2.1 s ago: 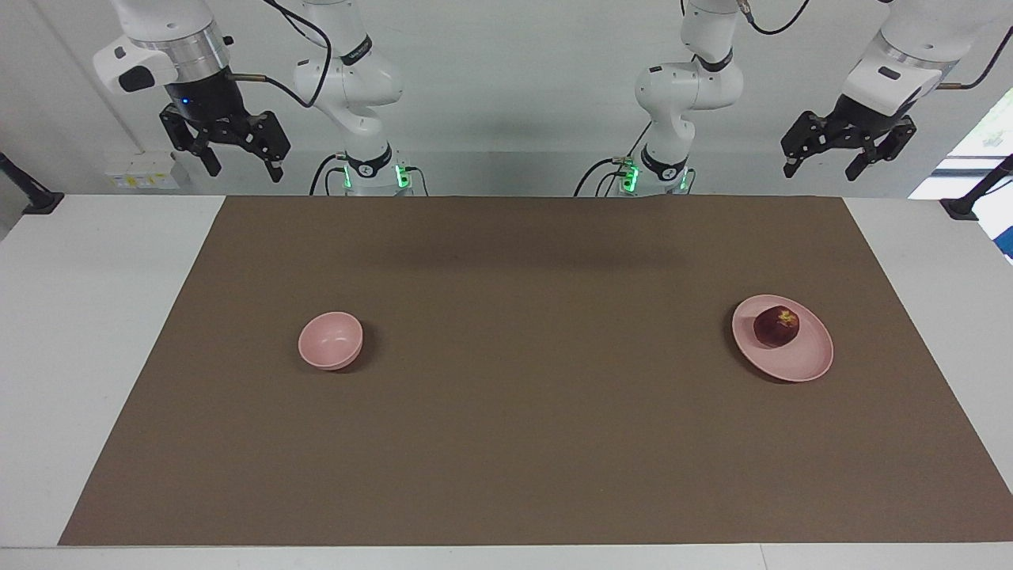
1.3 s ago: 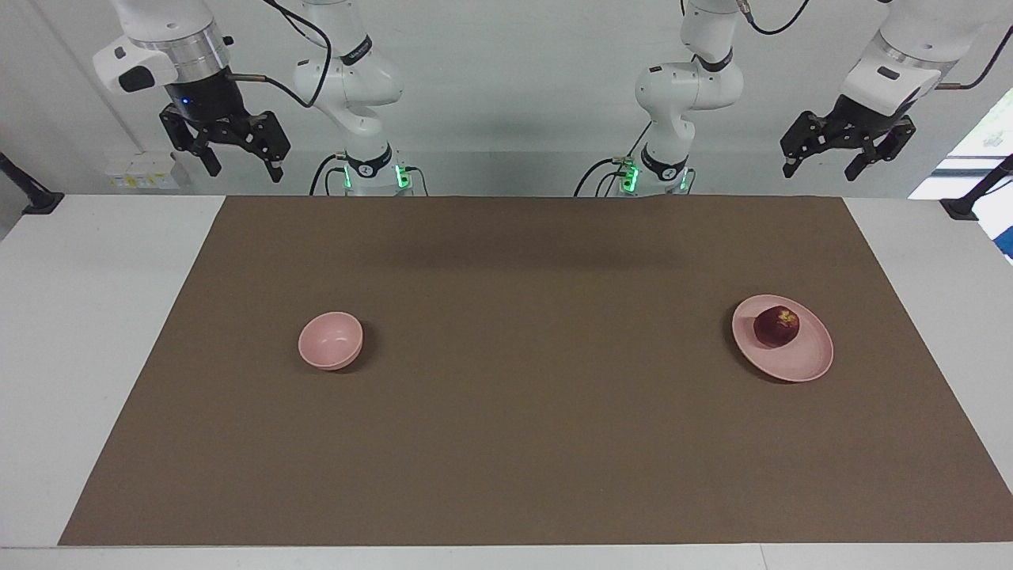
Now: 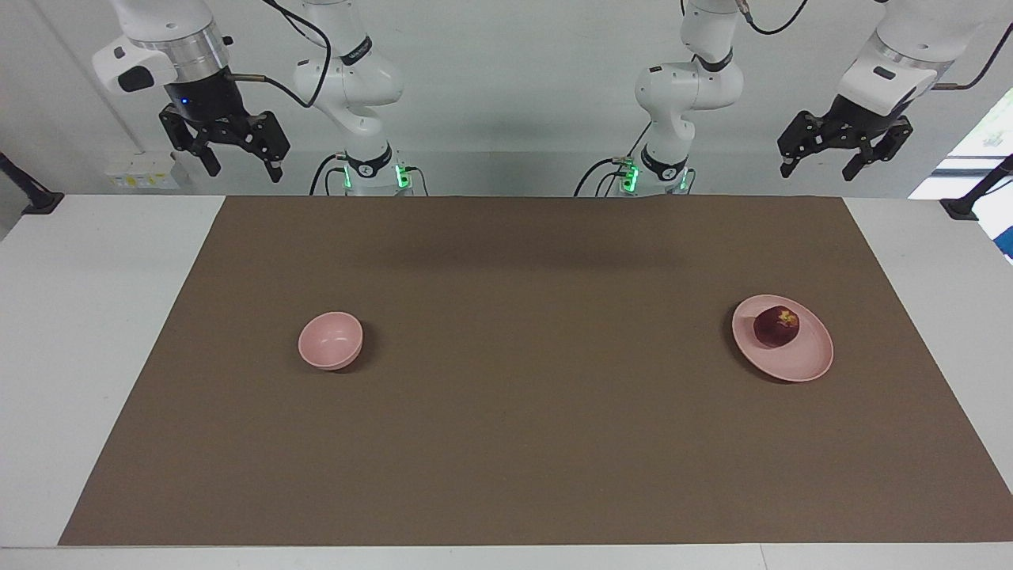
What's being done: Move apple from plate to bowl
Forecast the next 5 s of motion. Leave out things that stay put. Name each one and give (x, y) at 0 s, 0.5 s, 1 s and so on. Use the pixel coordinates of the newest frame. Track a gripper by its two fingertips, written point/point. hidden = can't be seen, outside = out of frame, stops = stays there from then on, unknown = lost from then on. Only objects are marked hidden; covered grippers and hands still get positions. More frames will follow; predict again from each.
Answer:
red apple: (776, 326) (776, 326) (776, 326) (776, 326) (776, 326) (776, 326) (776, 326) (776, 325) (776, 322) (750, 287) (679, 275)
robot's left gripper: (788, 173)/(846, 175) (788, 173)/(846, 175) (788, 175)/(847, 177) (788, 202)/(844, 203) (779, 246)/(830, 247) (779, 281)/(827, 283) (762, 316)/(807, 319) (766, 325)/(799, 326) (769, 320)/(800, 321) (746, 280)/(776, 284) (670, 268)/(696, 273)
robot's right gripper: (217, 172)/(275, 177) (217, 172)/(275, 177) (217, 172)/(275, 177) (217, 172)/(275, 177) (212, 171)/(270, 177) (211, 170)/(269, 176) (211, 170)/(269, 176) (239, 183)/(292, 194) (289, 208)/(331, 224) (356, 203)/(386, 224) (433, 189)/(450, 217)

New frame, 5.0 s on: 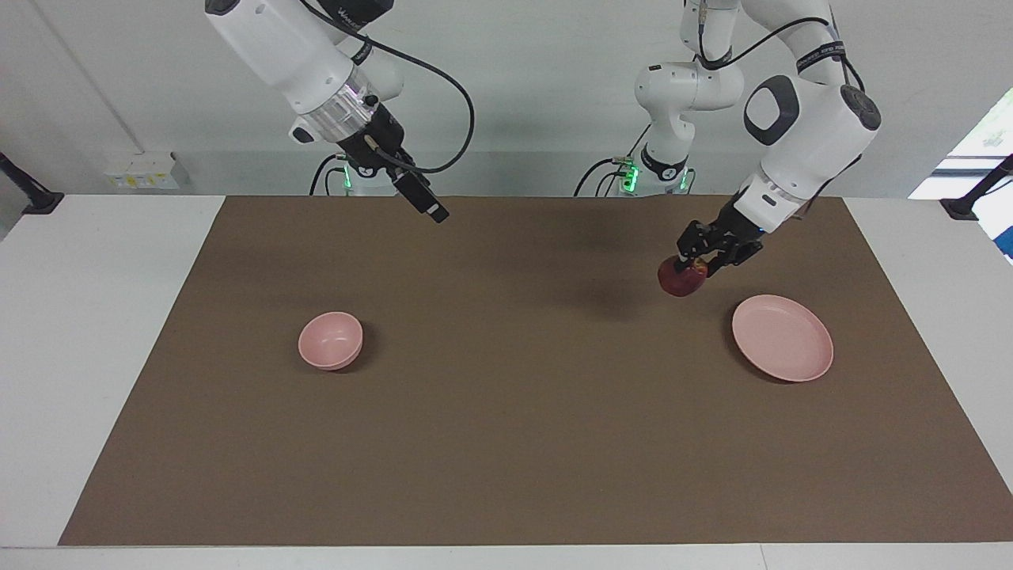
red apple: (682, 275) (592, 261) (538, 245) (532, 240) (522, 231) (521, 229) (519, 228) (508, 226) (488, 228) (382, 243) (311, 272)
robot's left gripper: (674, 269)/(700, 274) (592, 254)/(616, 262) (539, 235)/(561, 247) (530, 228)/(553, 242) (515, 217)/(537, 232) (513, 216)/(536, 231) (512, 215)/(535, 231) (519, 210)/(552, 233) (580, 242)/(618, 254) (658, 256)/(704, 258) (716, 250)/(766, 254)
robot's right gripper: (430, 189)/(446, 217) (489, 198)/(500, 231) (510, 208)/(518, 244) (512, 214)/(520, 251) (525, 217)/(533, 251) (526, 219)/(532, 246) (525, 218)/(531, 245) (516, 223)/(521, 251) (498, 226)/(503, 253) (383, 239)/(401, 258) (304, 265)/(333, 276)

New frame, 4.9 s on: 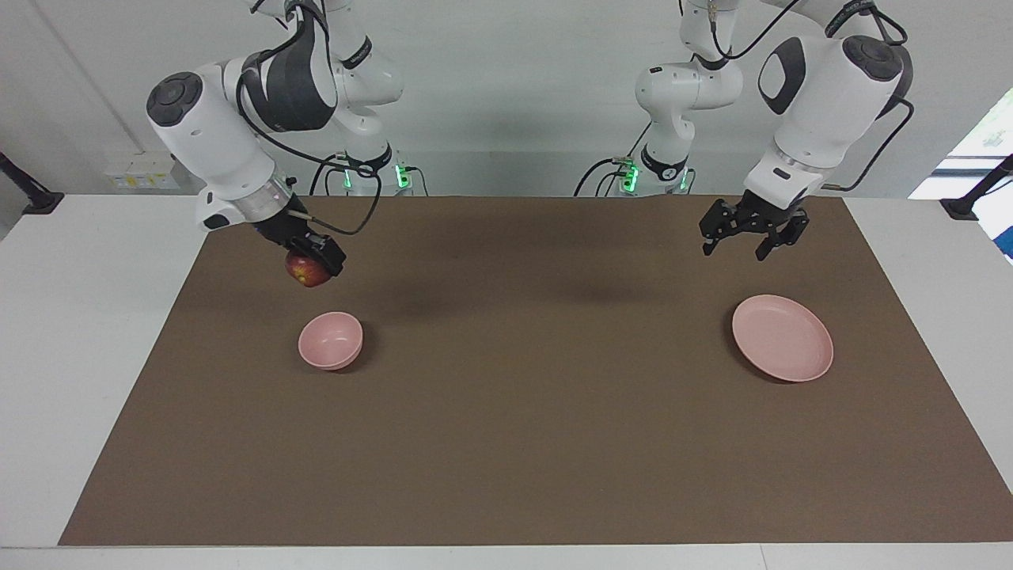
red apple: (310, 264) (314, 305) (325, 328) (327, 338) stops
robot's left gripper: (708, 253)/(757, 257) (750, 226)/(804, 229) (764, 205)/(820, 210) (761, 201)/(816, 205) (766, 200)/(821, 205) (778, 200)/(833, 205) stops
robot's right gripper: (312, 260)/(340, 272) (310, 300)/(339, 310) (320, 324)/(348, 334) (326, 333)/(353, 344) (326, 341)/(354, 351) (325, 344)/(353, 354) (326, 344)/(354, 354) (328, 342)/(355, 352) (321, 339)/(357, 352) (314, 327)/(352, 341) (268, 294)/(312, 306)

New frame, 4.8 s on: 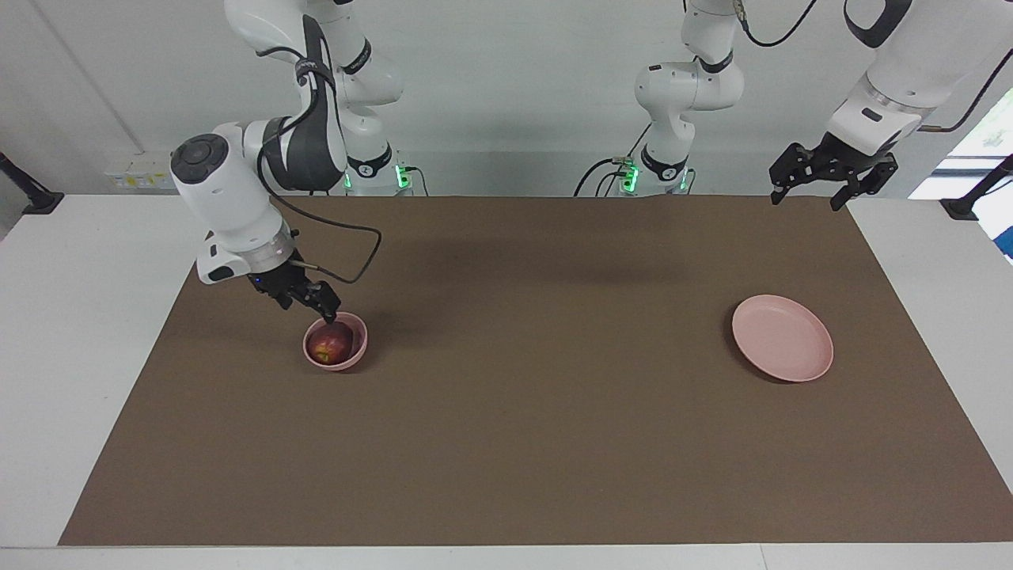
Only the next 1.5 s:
robot's right gripper: (291, 307)/(332, 321) (226, 244)/(278, 254) (202, 176)/(262, 182) (218, 163)/(276, 167)

